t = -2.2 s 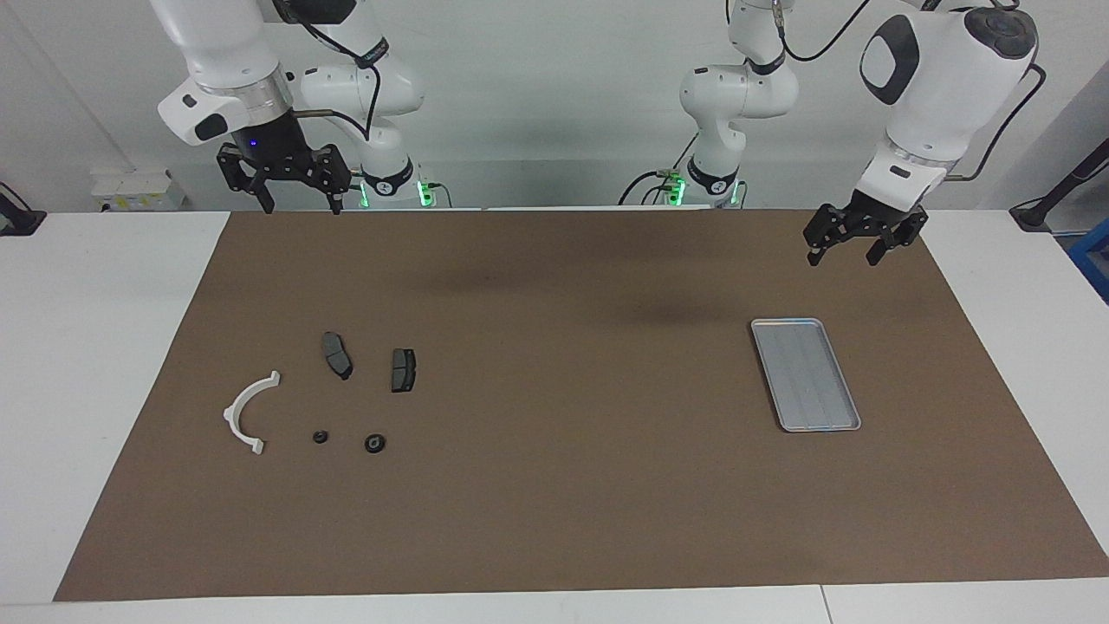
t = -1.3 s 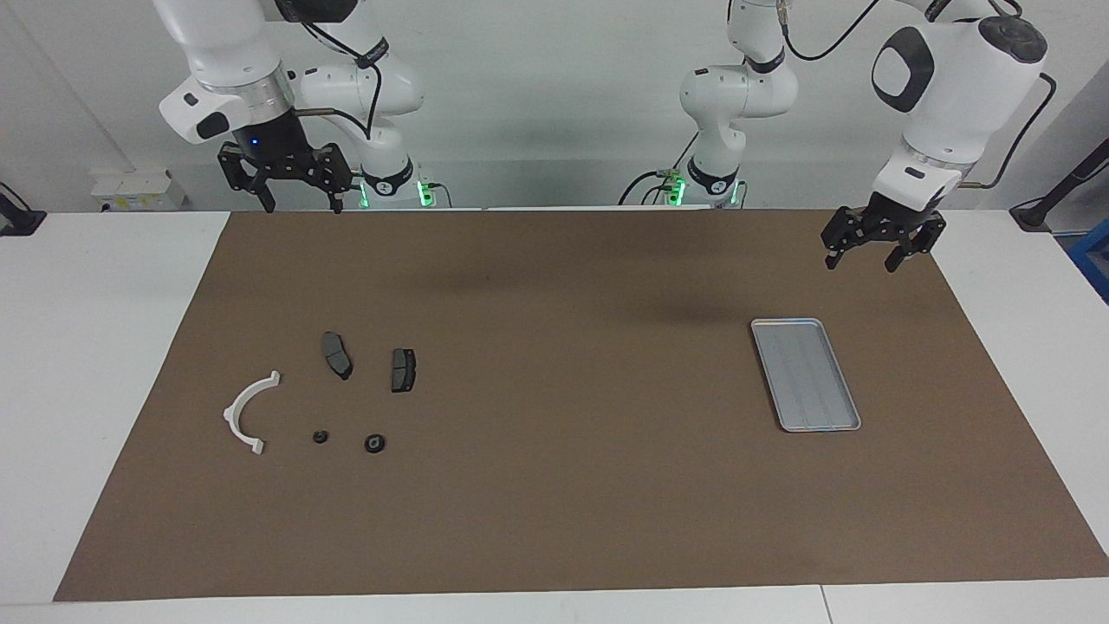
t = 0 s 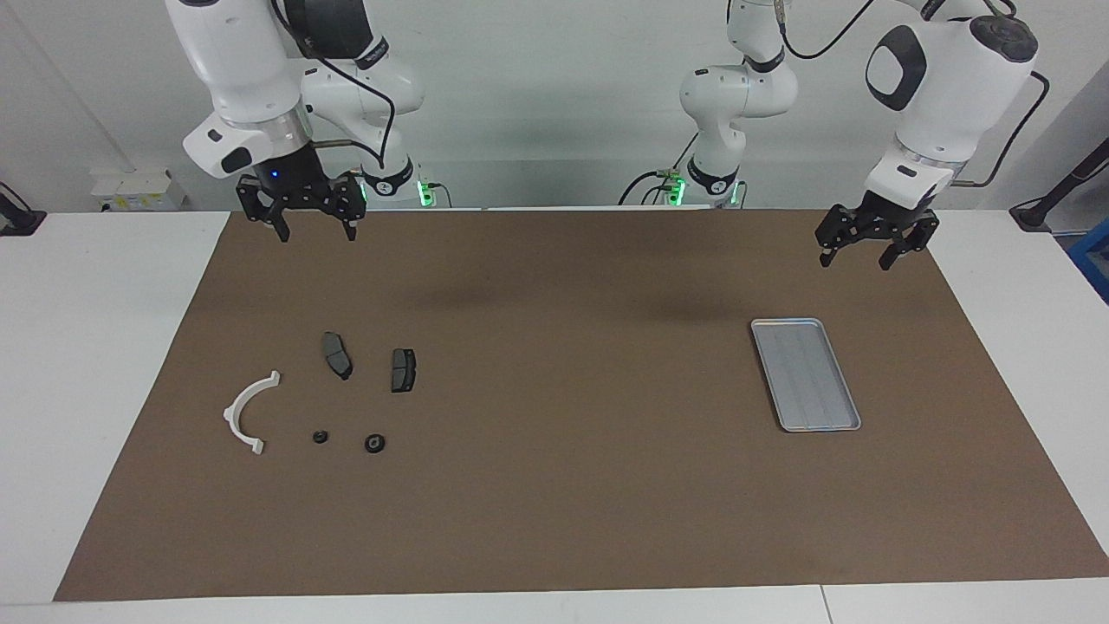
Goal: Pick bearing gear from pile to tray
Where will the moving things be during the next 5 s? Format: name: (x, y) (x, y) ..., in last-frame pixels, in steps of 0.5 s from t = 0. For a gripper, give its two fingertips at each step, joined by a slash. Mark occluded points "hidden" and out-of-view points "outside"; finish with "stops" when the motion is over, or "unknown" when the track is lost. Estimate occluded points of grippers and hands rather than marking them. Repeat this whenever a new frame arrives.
larger black bearing gear: (374, 444) (374, 444) (374, 444) (374, 444) (374, 444) (374, 444) (374, 444) (371, 445) (365, 443) (372, 387) (484, 284)
robot's right gripper: (289, 240)/(351, 239) (322, 327)/(377, 328) (344, 390)/(395, 392) (348, 422)/(397, 429) (349, 429)/(396, 439) (355, 434)/(389, 441) (353, 434)/(388, 442) (355, 438)/(382, 444) (358, 441)/(376, 446) (341, 387)/(362, 391) (483, 268)/(503, 275)

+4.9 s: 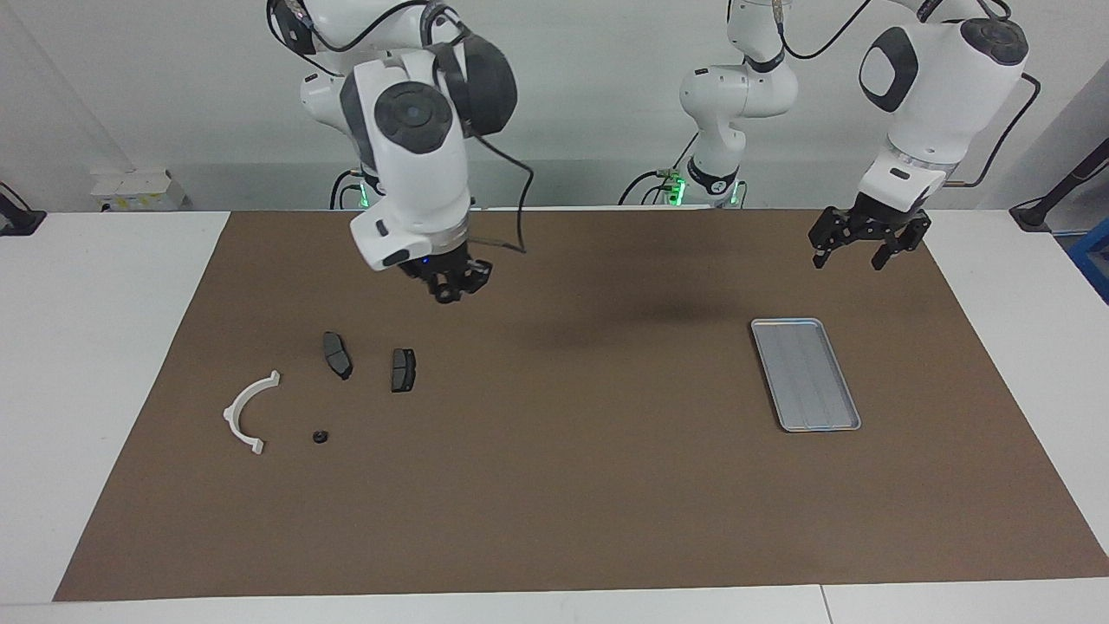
larger black bearing gear: (445, 295) (584, 259) (600, 302) (608, 335) (601, 346) stops
robot's left gripper: (821, 265)/(876, 265) (821, 265)/(875, 265) (819, 269)/(872, 269) (816, 276)/(869, 276) (817, 279)/(869, 278) (815, 278)/(867, 277) (713, 292)/(765, 283) (631, 359)/(677, 343) (592, 363)/(635, 347) (596, 359)/(637, 343) (594, 350)/(634, 335)
robot's right gripper: (436, 290)/(456, 296) (575, 253)/(592, 262) (593, 298)/(607, 308) (603, 337)/(616, 346) (596, 343)/(610, 352) (549, 326)/(588, 354) (359, 339)/(416, 350) (287, 393)/(341, 401) (286, 410)/(334, 423) (294, 424)/(339, 438) (298, 429)/(337, 442)

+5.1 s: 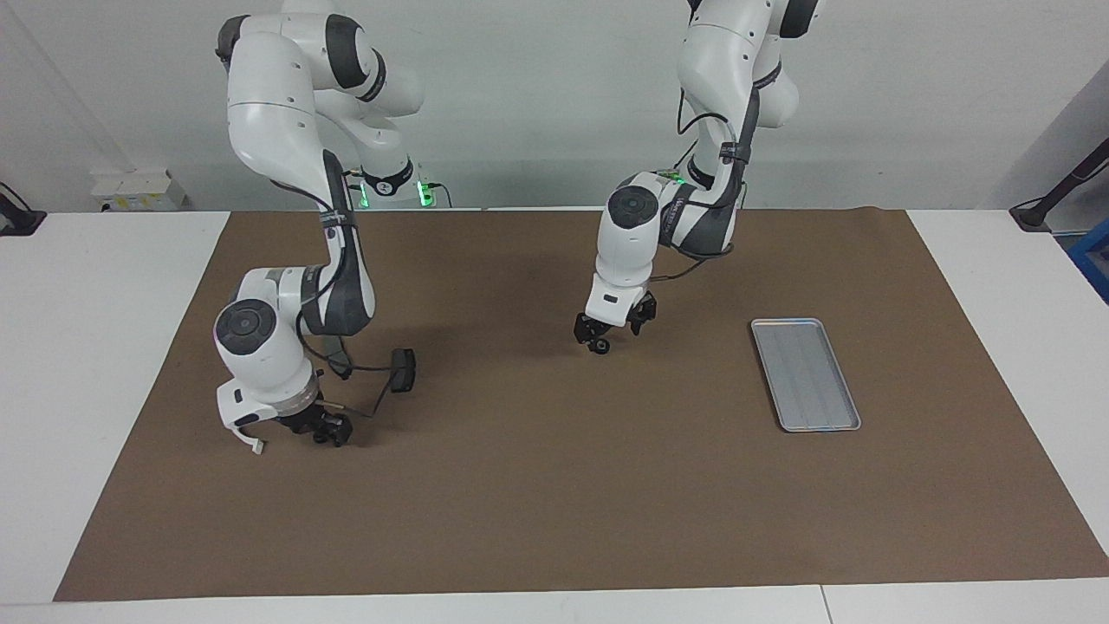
larger black bearing gear: (601, 347) (601, 347) (601, 347) (601, 347) (601, 347) (601, 347) (604, 347) (626, 350) (734, 361) (851, 352) (830, 335)
smaller black bearing gear: (321, 437) (321, 437) (316, 433) (296, 391) (298, 310) (327, 260) (330, 255) (336, 251) (393, 242) (544, 237) (607, 303)
robot's left gripper: (591, 350)/(631, 335) (574, 348)/(614, 337) (582, 346)/(621, 334) (582, 345)/(622, 334) (584, 348)/(624, 338) (590, 354)/(628, 345) (601, 355)/(615, 351) (618, 357)/(634, 352) (733, 369)/(750, 364) (865, 358)/(884, 354) (823, 338)/(840, 335)
robot's right gripper: (298, 430)/(336, 442) (308, 436)/(325, 442) (308, 436)/(321, 441) (279, 393)/(294, 396) (287, 300)/(303, 302) (317, 257)/(334, 260) (322, 252)/(338, 254) (321, 249)/(337, 252) (372, 240)/(387, 244) (542, 227)/(555, 232) (599, 301)/(610, 307)

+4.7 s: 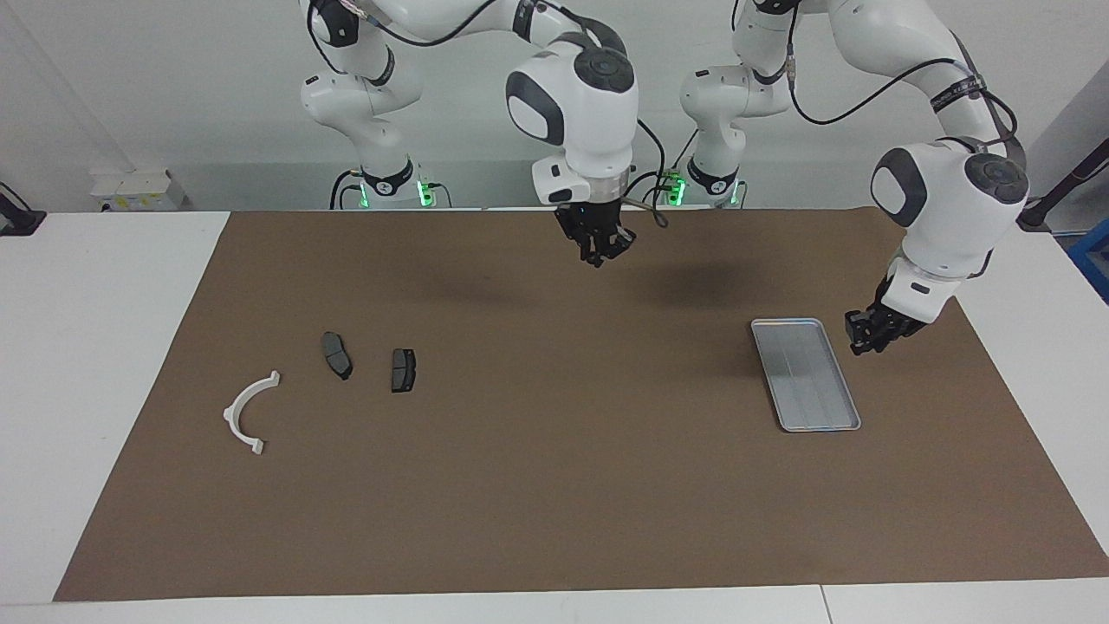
larger black bearing gear: (858, 347) (809, 326) (788, 337) stops
smaller black bearing gear: (596, 262) (615, 335) (610, 345) stops
robot's left gripper: (859, 351)/(877, 348) (808, 333)/(825, 330) (789, 342)/(805, 340) (785, 350)/(801, 347) (783, 352)/(798, 349) (779, 344)/(816, 338) (743, 336)/(790, 325) (631, 328)/(677, 316) (594, 356)/(637, 345) stops
robot's right gripper: (586, 259)/(598, 265) (607, 333)/(617, 338) (604, 342)/(614, 348) (595, 335)/(623, 352) (559, 338)/(599, 365) (513, 348)/(559, 369) (415, 356)/(471, 358) (292, 327)/(354, 321) (250, 245)/(313, 244) (246, 211)/(311, 209) (253, 216)/(316, 217)

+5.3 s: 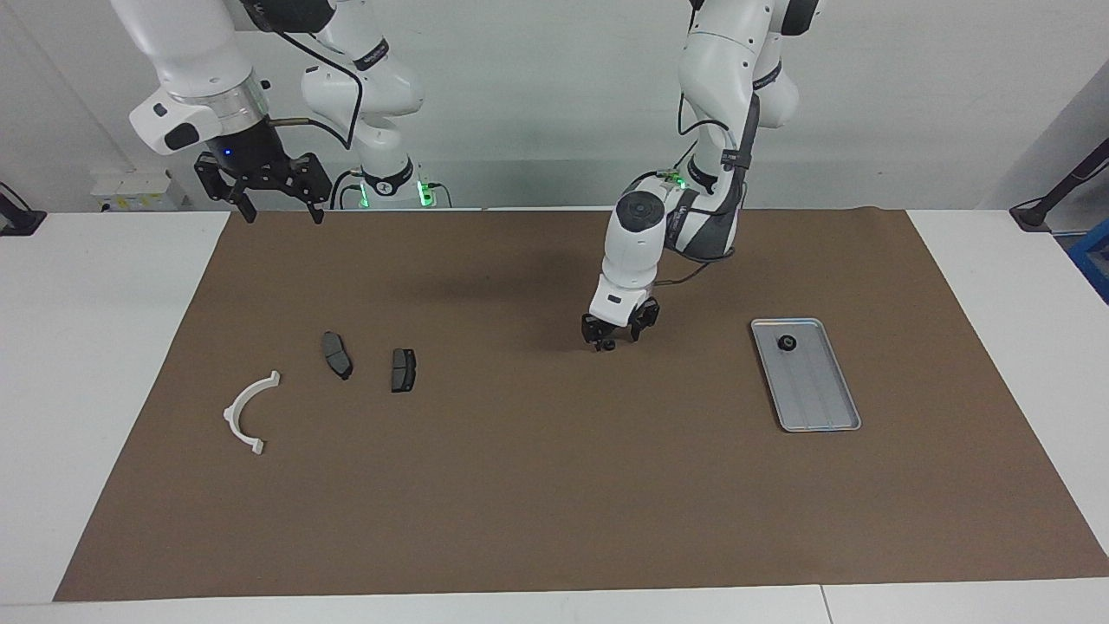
smaller black bearing gear: (610, 345) (612, 347) (631, 352) (745, 350) (830, 353) (830, 368) (809, 385) stops
robot's left gripper: (597, 350)/(632, 340) (611, 351)/(621, 348) (631, 357)/(641, 354) (777, 349)/(789, 347) (872, 346)/(884, 344) (826, 372)/(838, 370) (811, 389)/(822, 387) (802, 389)/(813, 387) (800, 384)/(829, 379) (884, 324)/(933, 315) (893, 251)/(945, 243)

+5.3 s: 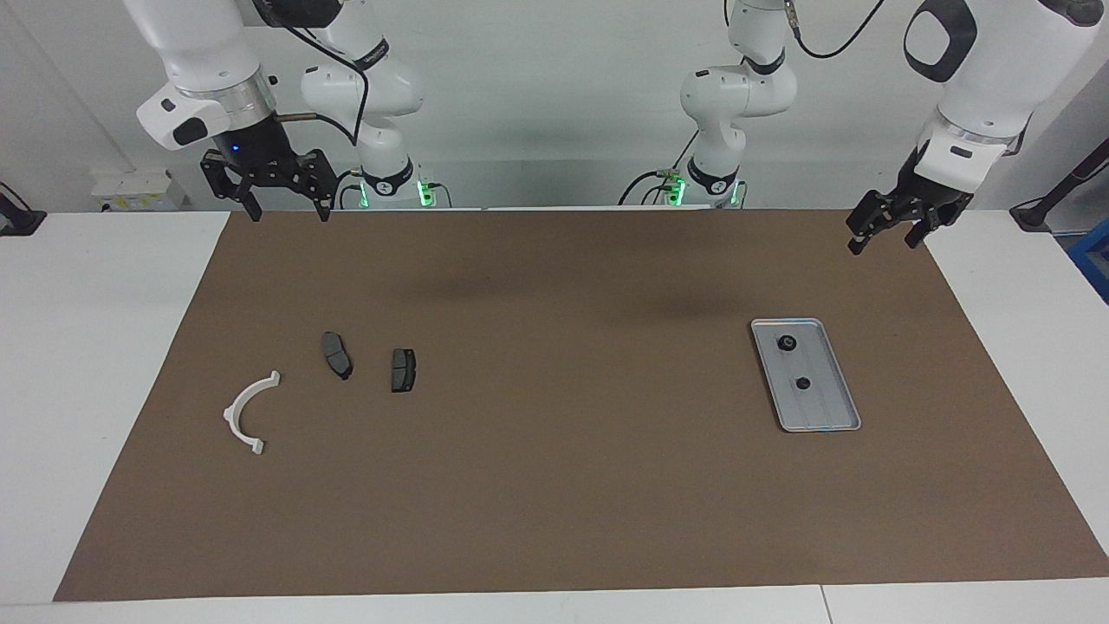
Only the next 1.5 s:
robot's left gripper: (858, 249)/(911, 243) (830, 252)/(885, 248) (829, 247)/(881, 243) (822, 234)/(875, 230)

